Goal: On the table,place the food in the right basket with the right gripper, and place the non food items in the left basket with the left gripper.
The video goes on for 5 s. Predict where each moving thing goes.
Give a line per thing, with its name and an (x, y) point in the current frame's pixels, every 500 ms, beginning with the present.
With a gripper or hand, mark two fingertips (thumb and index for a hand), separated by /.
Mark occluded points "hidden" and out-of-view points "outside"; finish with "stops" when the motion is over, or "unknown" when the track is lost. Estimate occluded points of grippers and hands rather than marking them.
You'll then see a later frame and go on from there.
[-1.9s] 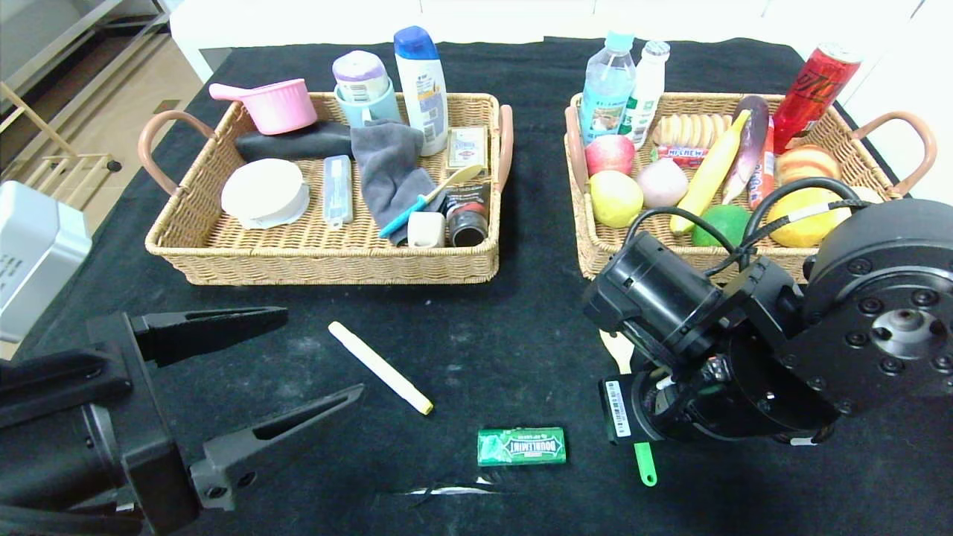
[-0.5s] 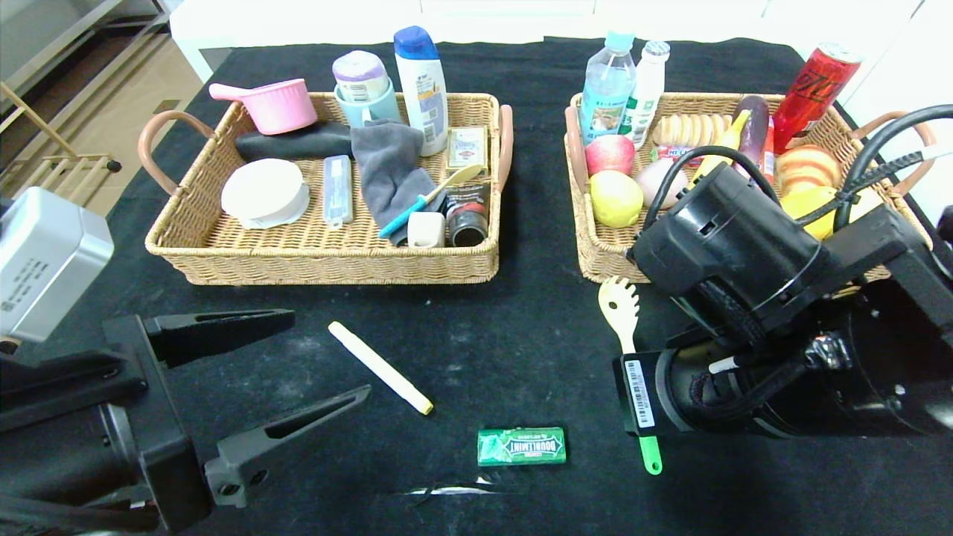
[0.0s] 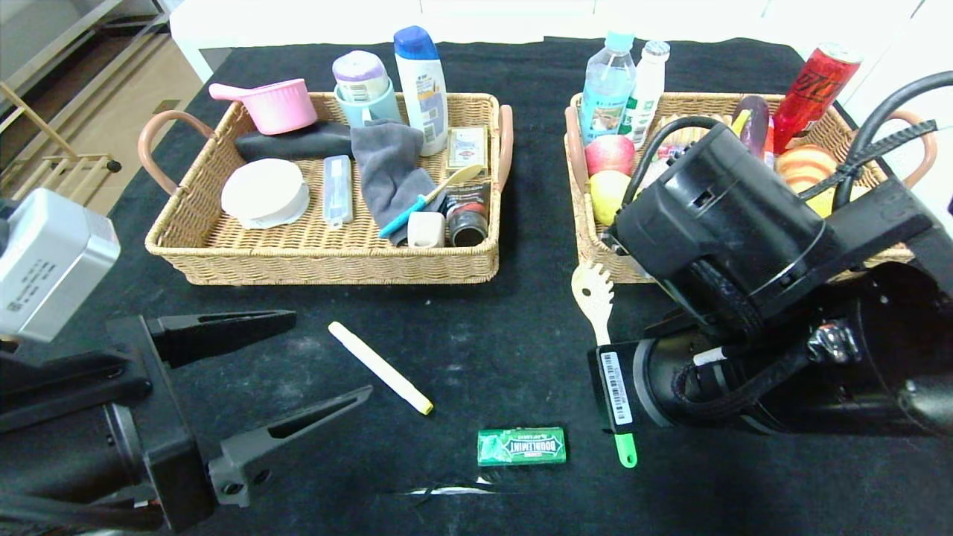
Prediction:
pasta fork with green handle: (609, 365) (568, 353) (536, 328) (521, 315) stops
robot's left gripper: (294, 316)/(365, 392) (297, 318)/(368, 393) (293, 311)/(365, 380) (279, 298)/(354, 361) (276, 297)/(351, 359) (274, 295)/(349, 358) (267, 291)/(342, 354) (259, 285)/(335, 347) (239, 270)/(318, 329) (187, 250)/(268, 306) (134, 256)/(212, 321)
robot's right gripper: (605, 383)/(616, 381) (566, 388)/(577, 386) (523, 340)/(534, 339) (521, 328)/(531, 328) (518, 332)/(528, 332) (508, 330)/(538, 329) (500, 325)/(566, 317) (524, 379)/(587, 328) (562, 428)/(605, 344) (555, 455)/(589, 356) (534, 480)/(565, 376)

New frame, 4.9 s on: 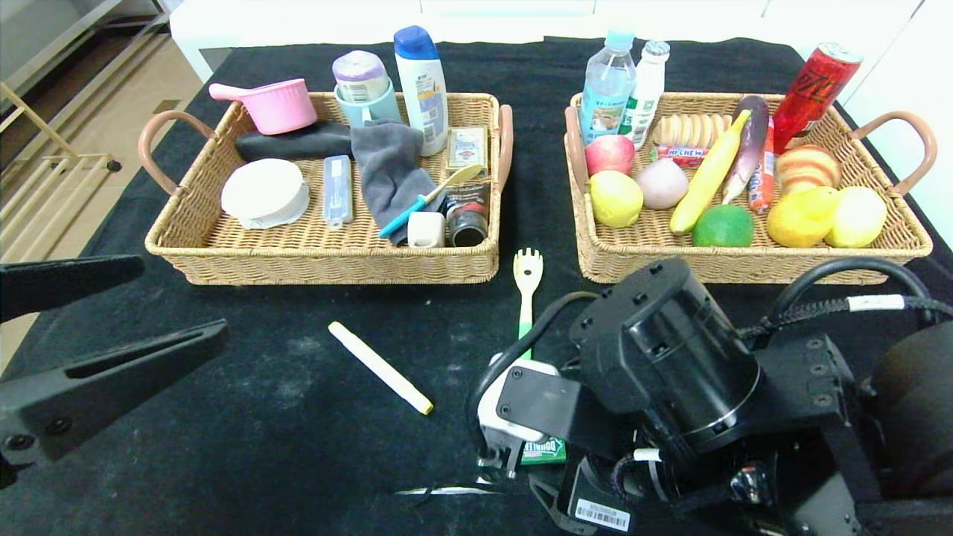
green chewing gum pack: (521, 447) hidden hidden (521, 447) hidden hidden hidden hidden (656, 215) (683, 176) (670, 190)
robot's right gripper: (535, 474)/(566, 371) (532, 490)/(560, 386) (533, 491)/(561, 389) (540, 467)/(556, 410) (548, 461)/(557, 427) (550, 465)/(559, 431) (553, 448)/(563, 414) (601, 360)/(619, 331) (680, 229)/(705, 212) (695, 191)/(721, 181) (679, 192)/(720, 180)

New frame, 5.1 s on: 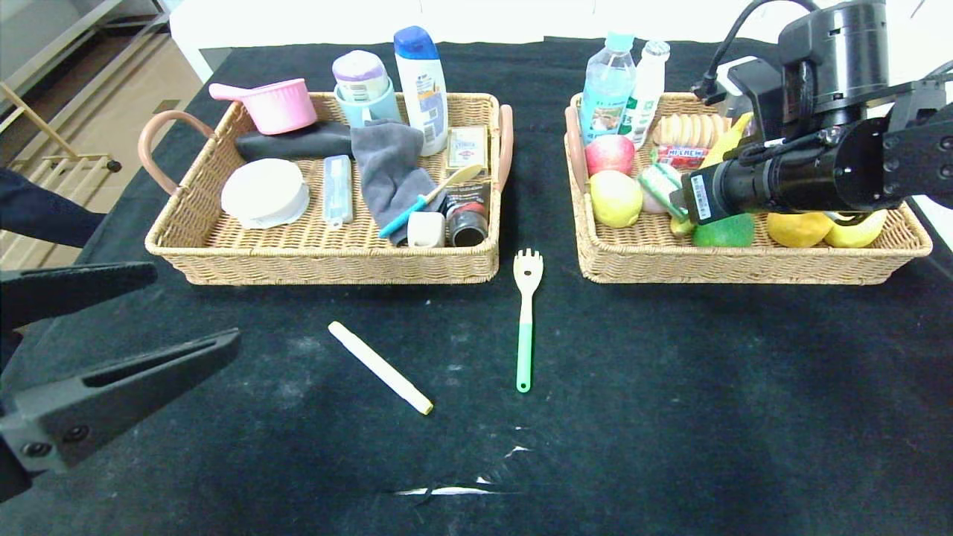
green chewing gum pack: (667, 194) (657, 210) stops
robot's left gripper: (154, 265)/(232, 330) (106, 222)/(200, 254) (130, 240)/(222, 275) (186, 277)/(270, 317) (190, 290)/(282, 322) (199, 311)/(289, 343) (205, 304)/(295, 332) (245, 310)/(338, 309) (288, 366)/(378, 344) (309, 386)/(395, 364) (319, 380)/(403, 356)
robot's right gripper: (676, 194)/(722, 180) (664, 199)/(731, 178) (669, 246)/(744, 211) (711, 305)/(772, 249) (770, 352)/(817, 287) (781, 347)/(831, 287) stops

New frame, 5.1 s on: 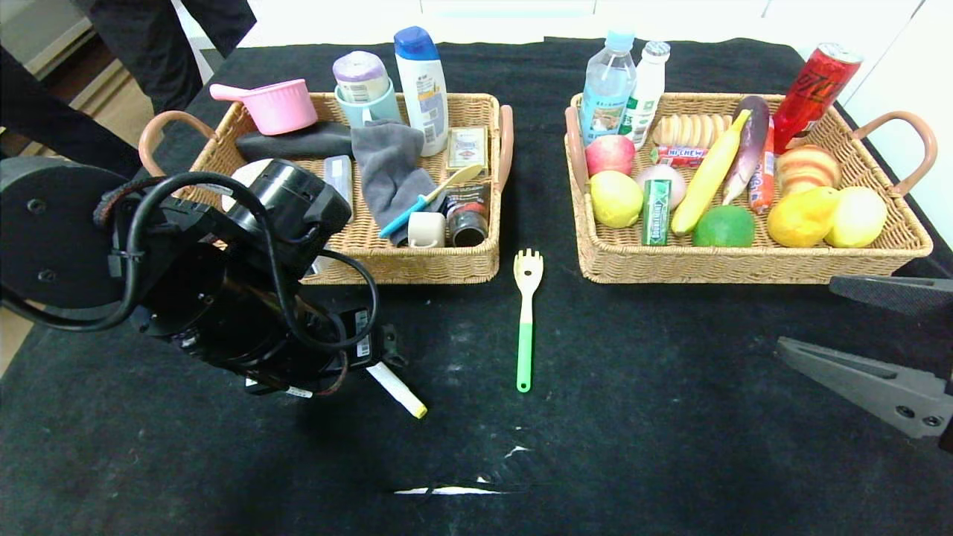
white and yellow marker: (377, 369) (385, 360) (393, 350) (393, 350) (393, 350) (389, 355) (381, 365) (380, 368) (380, 368) (379, 373) (354, 353)
bystander's hand: outside outside outside outside outside outside outside outside (80, 3)/(74, 15) (150, 33)/(144, 50) (162, 46)/(154, 61)
robot's left gripper: (319, 380)/(403, 356) (327, 368)/(407, 342) (323, 366)/(404, 339) (320, 359)/(403, 332) (336, 352)/(416, 325) (344, 354)/(419, 330) (372, 348)/(392, 341) (375, 348)/(385, 345) (375, 349)/(385, 346) (375, 351)/(385, 349) (355, 330)/(365, 327)

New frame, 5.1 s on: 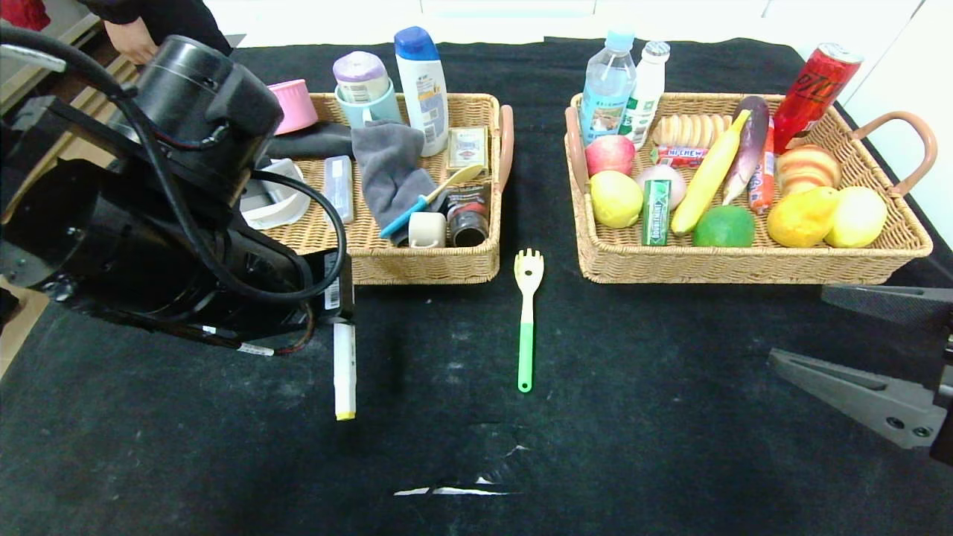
white and yellow marker: (344, 344) (329, 246) (323, 163) (337, 162) (341, 185) (331, 198) (322, 210) hidden hidden hidden hidden
robot's left gripper: (342, 316)/(353, 314) (313, 226)/(324, 223) (310, 134)/(319, 129) (329, 112)/(337, 107) (320, 134)/(362, 110) (319, 160)/(381, 130) (358, 204)/(439, 186) (437, 244)/(527, 241) (476, 282)/(562, 287) (486, 301)/(566, 310) (505, 310)/(553, 317)
robot's right gripper: (776, 353)/(827, 292) (776, 354)/(827, 293) (776, 354)/(826, 293) (777, 354)/(827, 293) (778, 353)/(829, 291) (780, 353)/(830, 291) (777, 355)/(828, 293) (787, 347)/(838, 286) (800, 339)/(852, 278) stops

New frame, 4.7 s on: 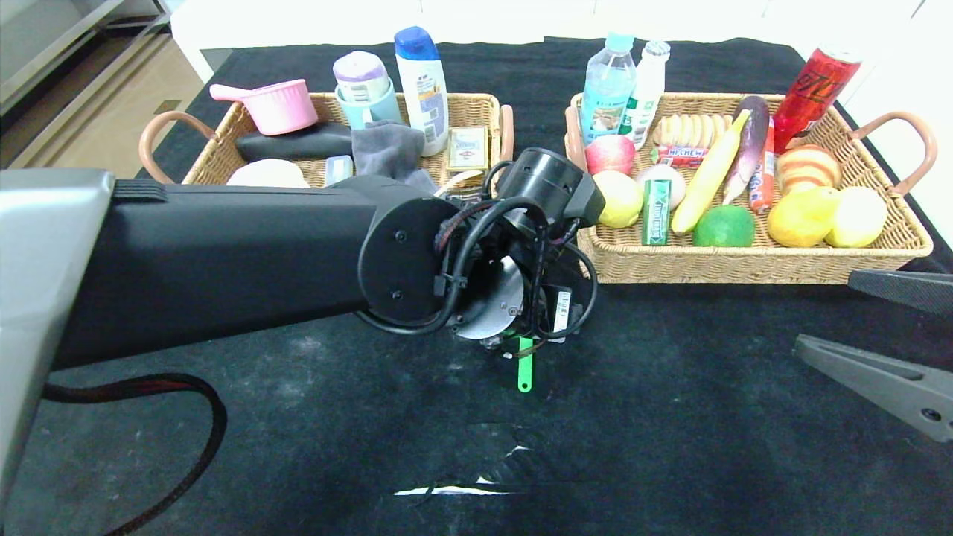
pasta fork with green handle: (526, 320) (526, 320) (524, 319) (521, 320) (517, 287) (465, 211) (440, 171) (417, 134) (422, 134) (411, 141) (399, 144)
robot's left gripper: (488, 305)/(568, 314) (510, 312)/(546, 317) (523, 317)/(532, 318) (521, 317)/(529, 318) (515, 282)/(525, 283) (464, 209)/(474, 208) (422, 144)/(430, 143) (413, 130)/(421, 129) (420, 128)/(428, 127) (407, 144)/(454, 139) (395, 145)/(461, 138)
robot's right gripper: (802, 339)/(854, 278) (801, 341)/(853, 280) (801, 342)/(853, 280) (804, 344)/(856, 280) (805, 344)/(856, 281) (803, 346)/(854, 283) (785, 355)/(836, 293) (780, 356)/(831, 294) (792, 351)/(843, 288) stops

